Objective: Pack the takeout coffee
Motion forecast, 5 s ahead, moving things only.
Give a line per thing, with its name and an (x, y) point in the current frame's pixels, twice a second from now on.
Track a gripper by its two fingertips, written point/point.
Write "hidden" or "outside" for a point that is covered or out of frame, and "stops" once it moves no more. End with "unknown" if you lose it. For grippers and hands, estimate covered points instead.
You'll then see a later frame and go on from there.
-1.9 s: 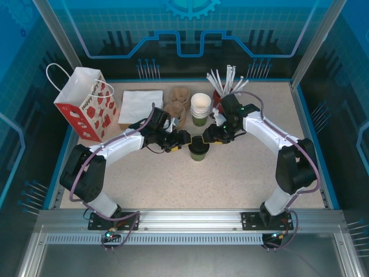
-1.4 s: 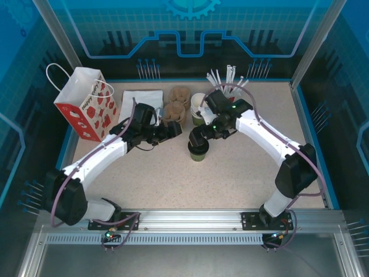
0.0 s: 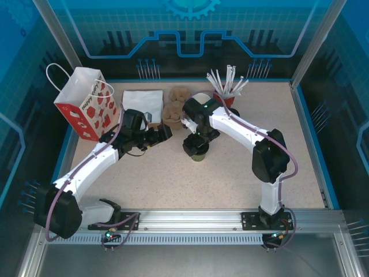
green coffee cup with black lid: (198, 148) (198, 148) (198, 148) (223, 142) (247, 136) (256, 131) (260, 129) stops
robot's left gripper: (155, 142)/(170, 134) (155, 142)/(170, 134) (155, 141)/(170, 134) (151, 141)/(166, 134) (146, 138)/(163, 132) (145, 135)/(162, 129) (144, 135)/(162, 129) (135, 128)/(153, 121) (124, 122)/(144, 114) (109, 112)/(131, 105) (82, 90)/(107, 85)
robot's right gripper: (192, 153)/(208, 141) (191, 156)/(207, 144) (192, 156)/(206, 145) (200, 153)/(215, 144) (238, 139)/(255, 136) (249, 130)/(266, 129) (250, 131)/(269, 131) (255, 124)/(276, 125) (247, 128)/(264, 131) (233, 144)/(247, 147) (231, 146)/(246, 150)

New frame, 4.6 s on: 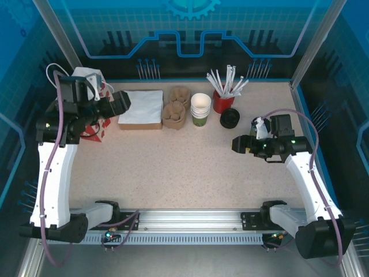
red and white paper bag: (86, 105) (86, 105) (86, 105) (86, 105) (86, 107) (106, 117) (130, 130) (155, 143) (162, 145) (165, 145) (168, 145)
robot's left gripper: (103, 106)/(125, 99) (79, 91)/(104, 87) (78, 94)/(97, 91) (87, 96)/(95, 95) (86, 94)/(87, 94) (93, 94)/(93, 94) (123, 121)/(124, 121) (160, 134)/(160, 134) (175, 139)/(175, 140) (180, 135)/(191, 138) (175, 125)/(192, 130)

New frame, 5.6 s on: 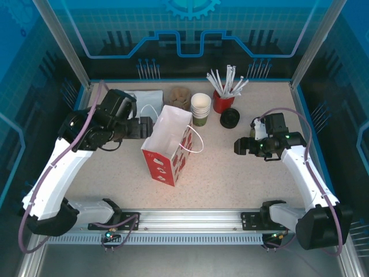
red and white paper bag: (168, 145) (168, 145) (164, 144) (163, 145) (159, 144) (150, 145) (143, 144) (136, 143) (129, 141) stops
robot's left gripper: (125, 125)/(148, 126) (137, 136)/(152, 136) (145, 138)/(148, 138) (135, 140)/(150, 140) (140, 143)/(143, 143) (132, 140)/(132, 140) (118, 142)/(118, 142) (110, 142)/(110, 142) stops
robot's right gripper: (236, 149)/(253, 151) (236, 149)/(252, 150) (235, 146)/(250, 148) (231, 142)/(246, 144) (228, 141)/(242, 142) (208, 129)/(221, 128) (184, 118)/(195, 119) (170, 105)/(180, 100) (169, 113)/(177, 106) (166, 121)/(174, 113) (166, 128)/(173, 120)

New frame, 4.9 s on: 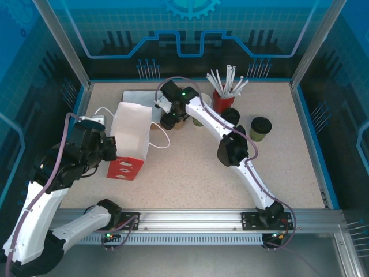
brown pulp cup carrier: (177, 106) (176, 111) (175, 121) stops
stack of brown pulp cup carriers: (176, 109) (176, 114) (175, 123) stops
robot's right gripper: (166, 126)/(174, 118) (168, 131)/(173, 125) (165, 138)/(171, 131) (167, 127)/(173, 114) (170, 129)/(175, 115) (171, 127)/(177, 113) (173, 124)/(177, 113) (173, 124)/(177, 113) (173, 122)/(177, 111) (173, 118)/(178, 106) (174, 121)/(179, 108)

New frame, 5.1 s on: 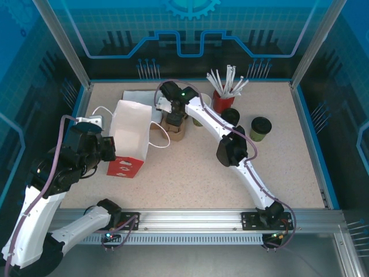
red and white paper bag: (129, 139) (129, 139) (129, 139) (130, 139) (139, 142) (155, 145) (171, 148) (175, 145) (166, 145) stops
brown pulp cup carrier: (175, 119) (176, 117) (176, 116) (175, 113) (183, 117) (197, 126) (211, 136) (217, 142) stops
robot's left gripper: (110, 141)/(110, 141) (110, 141)/(110, 141) (110, 141)/(110, 141) (110, 141)/(110, 141) (110, 143)/(110, 143) (128, 144)/(128, 144) (151, 144)/(151, 144) (157, 142)/(157, 142) (149, 144)/(149, 144) stops
robot's right gripper: (174, 121)/(178, 109) (175, 119)/(178, 111) (175, 117)/(177, 111) (175, 113)/(177, 107) (175, 100)/(177, 95) (198, 77)/(202, 71) (223, 90)/(227, 86) (227, 114)/(233, 111) (222, 137)/(233, 132) (216, 149)/(226, 140) (216, 148)/(222, 143)

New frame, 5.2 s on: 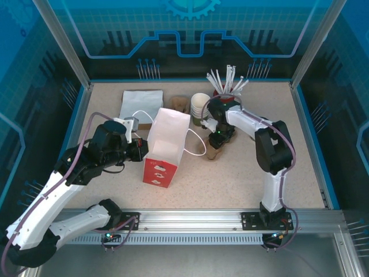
red and white paper bag: (166, 147) (172, 148) (189, 149) (198, 148) (199, 148) (201, 150) (202, 150) (203, 150) (204, 150) (204, 153) (204, 155)
brown pulp cup carrier: (218, 141) (232, 126) (227, 113) (197, 127) (201, 134) (205, 138) (204, 138) (204, 140) (205, 146) (206, 151) (208, 155)
robot's left gripper: (147, 145)/(147, 145) (153, 145)/(153, 145) (173, 143)/(173, 143) (182, 142)/(182, 142) (182, 142)/(182, 142) (183, 144)/(183, 144) (184, 145)/(184, 145) (185, 144)/(185, 144) (187, 142)/(187, 142) stops
robot's right gripper: (216, 147)/(221, 141) (235, 128)/(242, 124) (225, 114)/(231, 111) (199, 130)/(201, 128) (203, 139)/(207, 137) (208, 141)/(214, 138) (208, 141)/(214, 138) (209, 142)/(215, 138) (211, 147)/(217, 142) (211, 153)/(216, 147) (212, 156)/(217, 150)

